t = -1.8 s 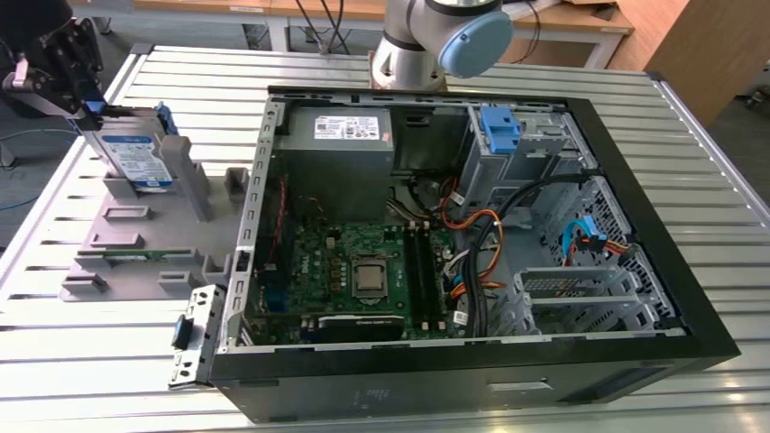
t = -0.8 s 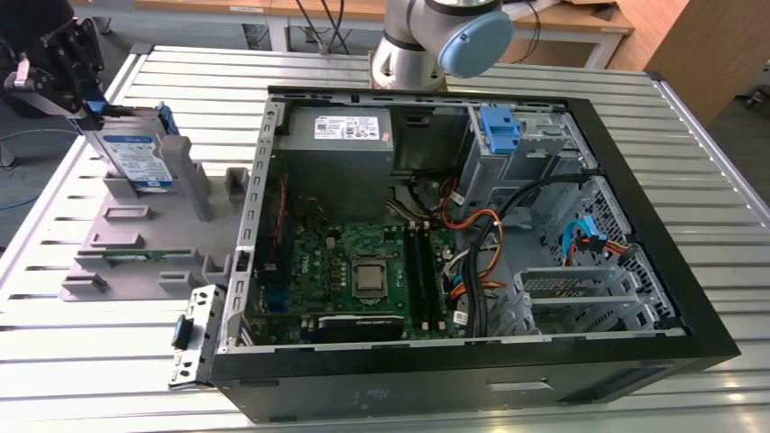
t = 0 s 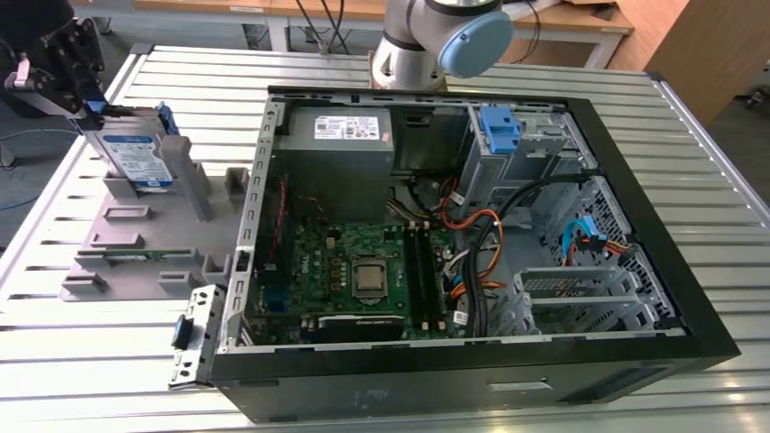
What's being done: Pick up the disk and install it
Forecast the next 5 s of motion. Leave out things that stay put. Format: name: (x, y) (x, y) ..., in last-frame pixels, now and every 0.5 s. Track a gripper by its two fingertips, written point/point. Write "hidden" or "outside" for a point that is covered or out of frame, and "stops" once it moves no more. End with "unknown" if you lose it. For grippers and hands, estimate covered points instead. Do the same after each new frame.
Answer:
hard disk in blue caddy: (142, 150) (141, 148) (140, 146) (138, 142) (137, 140) (136, 139) (135, 138) (134, 137) (133, 134) (129, 127) (125, 120)
gripper: (100, 117)/(91, 132) (99, 117)/(91, 131) (96, 112)/(88, 127) (93, 107)/(84, 122) (92, 106)/(83, 121) (92, 106)/(83, 121) (92, 106)/(83, 121) (91, 105)/(82, 119) (87, 98)/(77, 112) (82, 90)/(72, 104) (78, 82)/(67, 97)

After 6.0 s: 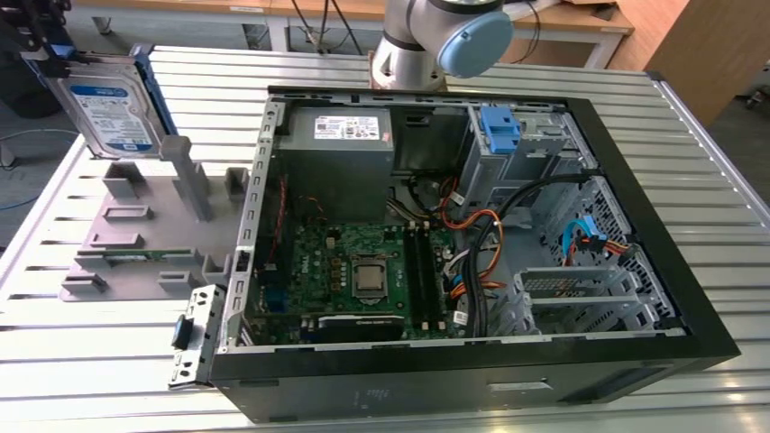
hard disk in blue caddy: (117, 106) (117, 106) (117, 106) (117, 106) (114, 101) (110, 94) (105, 84) (100, 75) (95, 67) (90, 58) (85, 48)
gripper: (67, 66)/(57, 80) (67, 65)/(56, 79) (67, 65)/(56, 79) (67, 64)/(56, 79) (64, 59)/(53, 74) (59, 52)/(48, 66) (54, 43)/(42, 57) (45, 29)/(33, 43) (39, 18)/(26, 32) (33, 7)/(19, 21) outside/(11, 9)

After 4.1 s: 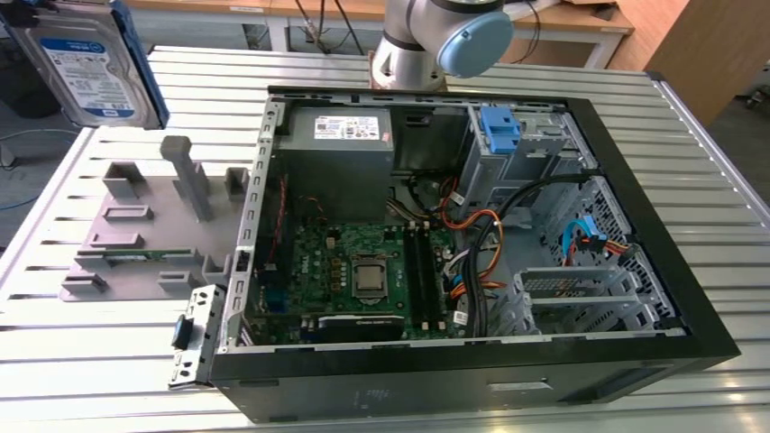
hard disk in blue caddy: (94, 65) (89, 56) (84, 47) (79, 37) (74, 28) (70, 19) (66, 10) (66, 9) (69, 8) (76, 8) (84, 8)
gripper: (38, 16)/(25, 30) (31, 4)/(17, 18) outside/(10, 6) outside outside outside outside outside outside outside outside

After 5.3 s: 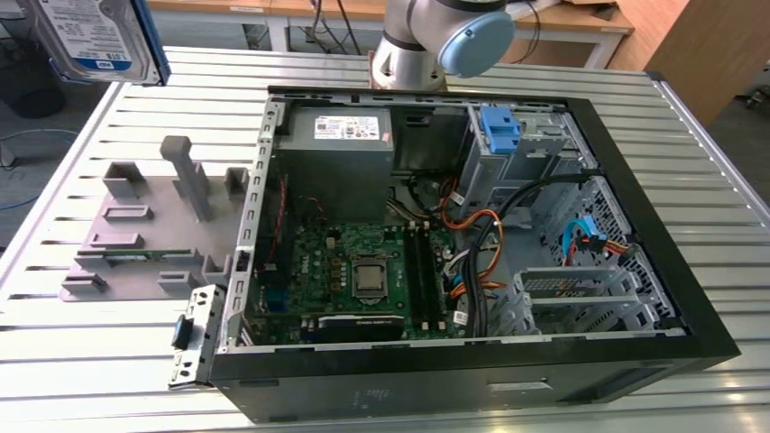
hard disk in blue caddy: (88, 8) (101, 8) (115, 8) (128, 8) (143, 8) (157, 8) (170, 9) (182, 9) (195, 9) (207, 10) (219, 10)

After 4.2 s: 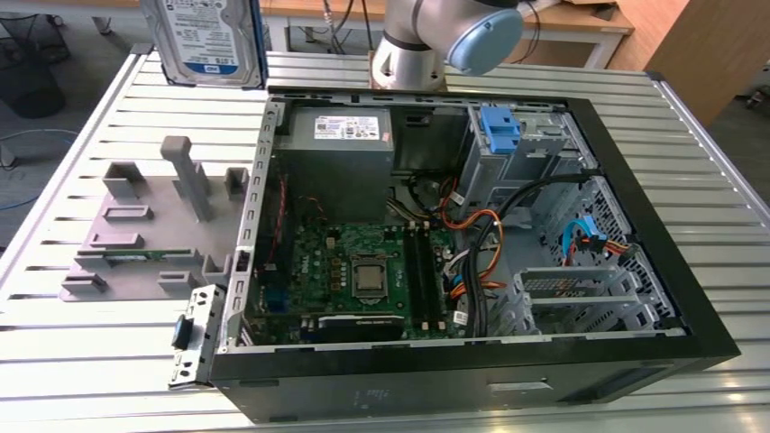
hard disk in blue caddy: (200, 10) (212, 10) (224, 10) (236, 10) (250, 10) (265, 10) (280, 10) (292, 11) (304, 11) (315, 11) (326, 11)

